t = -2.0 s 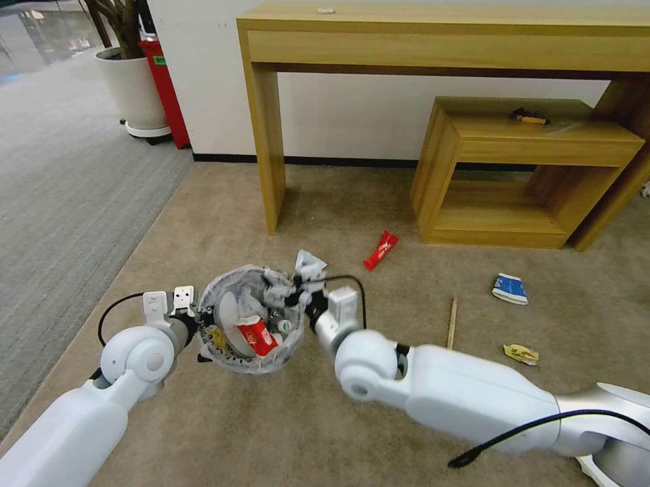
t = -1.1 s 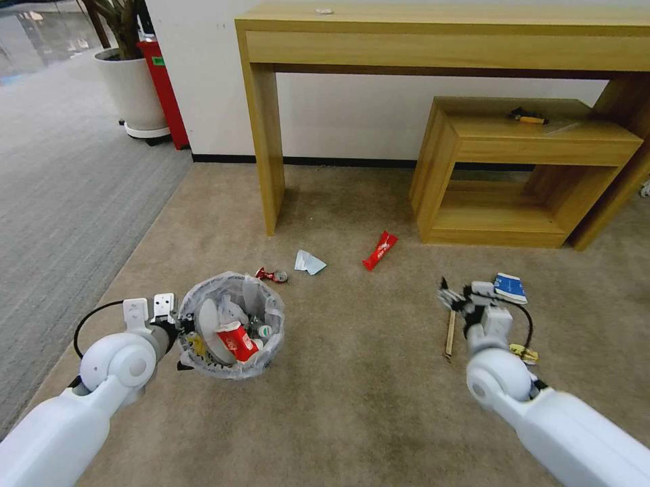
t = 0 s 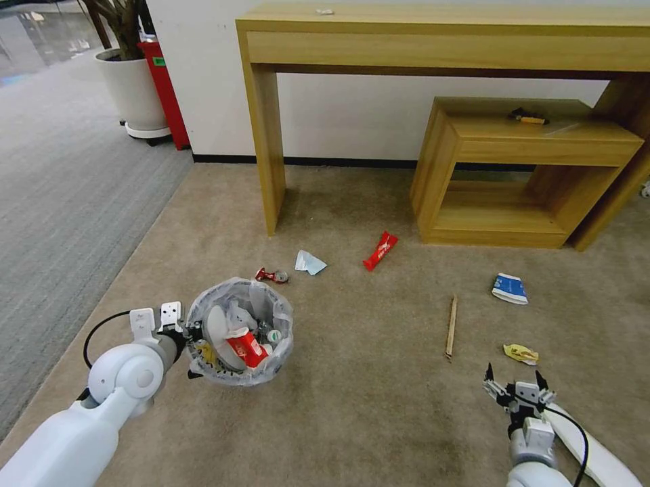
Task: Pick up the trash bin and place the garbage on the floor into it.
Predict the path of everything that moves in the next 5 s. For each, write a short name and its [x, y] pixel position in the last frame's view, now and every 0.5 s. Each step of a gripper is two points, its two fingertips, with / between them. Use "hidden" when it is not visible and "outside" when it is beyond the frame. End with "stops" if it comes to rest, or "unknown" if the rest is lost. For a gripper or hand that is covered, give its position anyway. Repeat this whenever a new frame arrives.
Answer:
white slipper: [594, 450] [594, 450] [594, 450] [594, 450] [594, 450] [595, 448] [589, 445] [580, 442] [573, 441] [572, 438] [556, 408]
robot's right gripper: [537, 373]/[490, 365] [557, 420]/[506, 411] [599, 469]/[545, 463] outside outside outside/[614, 486] [618, 478]/[615, 478] [602, 467]/[601, 467] [603, 466]/[602, 465] [601, 466]/[600, 466] [589, 435]/[588, 435]

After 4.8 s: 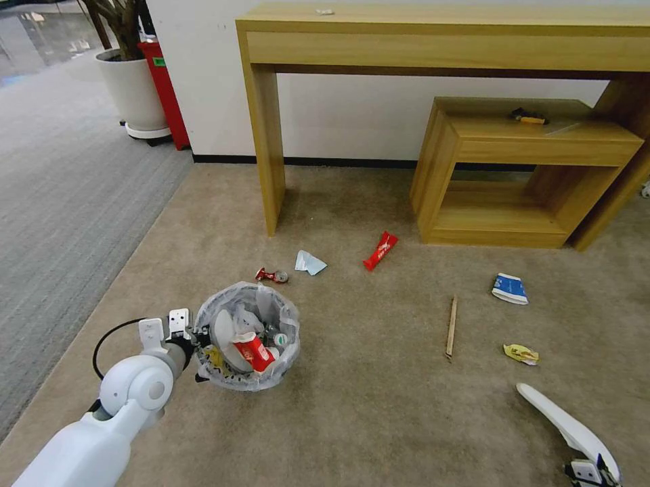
trash bin with plastic liner: [247, 337] [254, 339] [260, 336] [266, 334] [275, 331] [287, 327] [297, 322] [302, 319] [305, 318] stops
white slipper: [571, 433] [533, 370] [487, 304] [444, 279] [400, 254] [344, 246] [312, 254] [296, 268] [291, 282] [323, 297] [320, 291]
robot's left gripper: [208, 327]/[208, 327] [216, 330]/[216, 330] [220, 332]/[220, 332] [227, 334]/[228, 334] [236, 337]/[237, 337] [249, 332]/[249, 332] [258, 325]/[258, 325] [265, 317]/[265, 317] [267, 313]/[267, 313] [271, 308]/[271, 308] [274, 311]/[274, 311]
robot's right gripper: [600, 459]/[599, 458] [562, 391]/[561, 391] [517, 338]/[516, 338] [473, 298]/[472, 298] [427, 279]/[426, 279] [369, 268]/[368, 268] [340, 278]/[340, 278] [324, 293]/[323, 293] [321, 305]/[320, 305] [342, 319]/[340, 320] [347, 316]/[325, 324]

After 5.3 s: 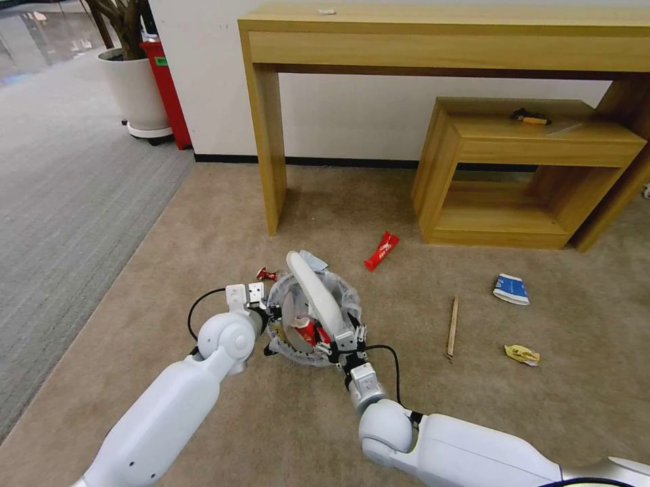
white slipper: [316, 295] [313, 290] [306, 289] [300, 290] [294, 297] [293, 301] [294, 304] [295, 307] stops
robot's left gripper: [278, 308]/[279, 308] [280, 307]/[281, 307] [279, 307]/[279, 307] [271, 310]/[272, 310] [264, 312]/[264, 312] [258, 314]/[258, 314] [260, 315]/[260, 315] [264, 315]/[264, 315] stops
robot's right gripper: [349, 315]/[315, 328] [342, 307]/[305, 321] [331, 295]/[292, 308] [376, 251]/[335, 256] [445, 275]/[404, 271] [486, 325]/[446, 316] [486, 354]/[448, 343] [479, 364]/[443, 354] [473, 355]/[439, 347] [479, 356]/[444, 349] [467, 353]/[449, 349]

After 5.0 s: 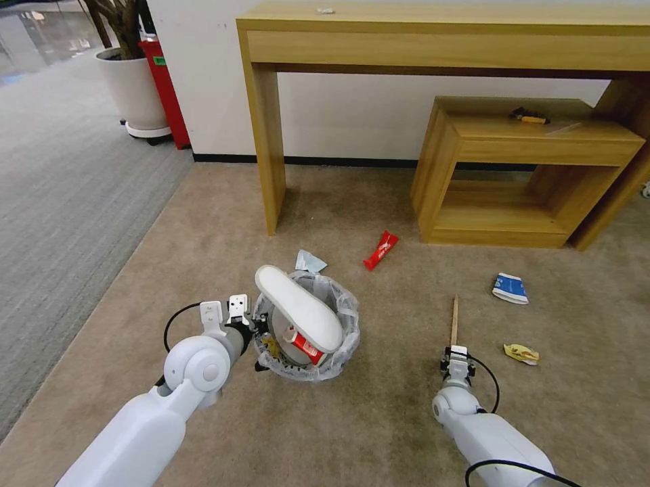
white slipper: [300, 308] [301, 308] [296, 310] [287, 308] [285, 305] [294, 307] stops
wooden stick: [454, 328] [467, 333] [466, 330] [466, 330] [465, 330] [464, 330] [465, 330] [468, 332] [473, 335] [479, 336] [474, 334]
robot's right gripper: [467, 353]/[449, 349] [461, 354]/[460, 354] [464, 351]/[464, 351] [452, 328]/[452, 328] [469, 342]/[463, 341] [476, 352]/[449, 350] [483, 355]/[448, 351] [487, 364]/[453, 358] [490, 372]/[466, 367] [498, 380]/[486, 378] [497, 378]/[479, 375]

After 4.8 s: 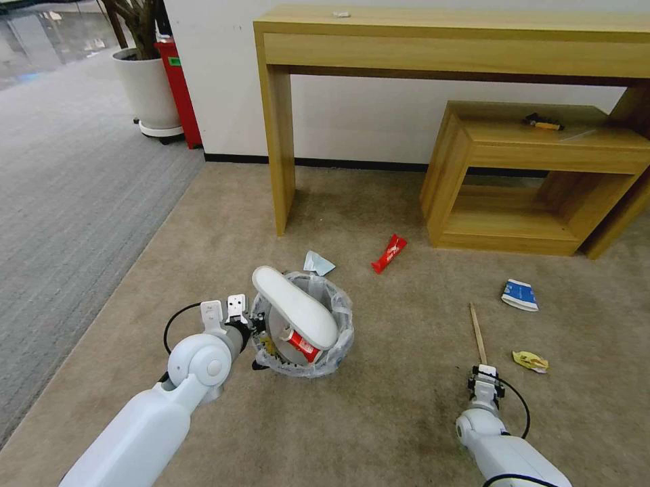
trash bin with plastic liner: [303, 325] [303, 325] [302, 323] [300, 322] [297, 324] [295, 326] [297, 322] [302, 315] [296, 301] [290, 291] [290, 290]
white slipper: [295, 307] [295, 307] [294, 306] [293, 305] [289, 305] [286, 305] [287, 301] [293, 293] [287, 279] [280, 269] [279, 268]
wooden stick: [478, 335] [468, 332] [471, 331] [474, 331] [477, 337] [479, 343] [481, 348] [483, 351] [484, 353] [478, 353] [463, 354]
robot's left gripper: [263, 315]/[263, 315] [264, 316]/[264, 316] [263, 316]/[264, 316] [261, 316]/[261, 316] [256, 320]/[256, 320] [255, 322]/[255, 322] [254, 322]/[254, 322] [257, 313]/[258, 313] [265, 293]/[265, 293] [248, 282]/[248, 281] [250, 285]/[250, 285]
robot's right gripper: [495, 380]/[483, 377] [499, 374]/[469, 369] [486, 360]/[451, 357] [483, 345]/[448, 342] [489, 314]/[451, 313] [501, 312]/[461, 310] [494, 318]/[455, 316] [492, 318]/[453, 316] [492, 318]/[453, 317] [498, 325]/[458, 322] [497, 332]/[457, 329]

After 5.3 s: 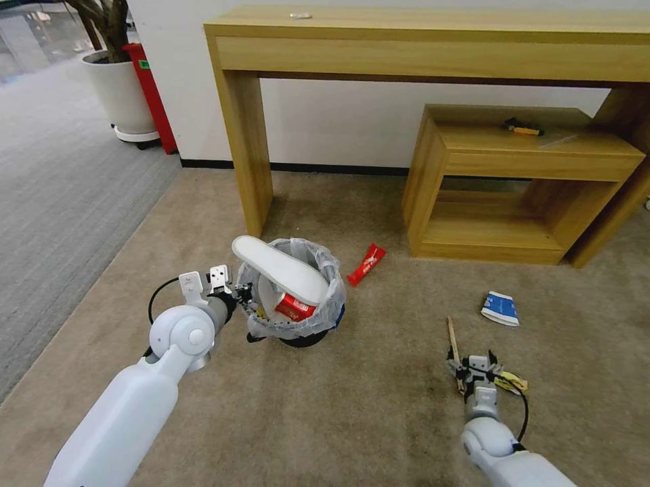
trash bin with plastic liner: [291, 292] [288, 294] [290, 289] [290, 288] [290, 288] [287, 294] [285, 303] [291, 303] [298, 303] [301, 293] [307, 281]
white slipper: [280, 271] [277, 272] [278, 268] [278, 267] [278, 267] [275, 273] [275, 281] [281, 280] [288, 279] [294, 269] [298, 255]
wooden stick: [455, 354] [455, 354] [456, 354] [458, 355] [462, 355] [469, 354] [455, 311] [408, 254] [361, 196] [299, 210] [294, 245]
robot's left gripper: [251, 286]/[251, 286] [248, 288]/[248, 288] [249, 283]/[249, 283] [249, 283]/[249, 283] [249, 282]/[250, 282] [246, 289]/[246, 289] [246, 292]/[246, 292] [251, 297]/[252, 297] [259, 292]/[259, 292] [264, 282]/[264, 282] [268, 270]/[268, 270]
robot's right gripper: [489, 354]/[451, 350] [483, 375]/[446, 368] [483, 380]/[454, 373] [475, 379]/[454, 374] [469, 377]/[466, 376] [470, 372]/[470, 372] [464, 319]/[464, 319] [434, 258]/[434, 258] [365, 229]/[364, 229] [311, 245]/[311, 245] [307, 276]/[307, 276]

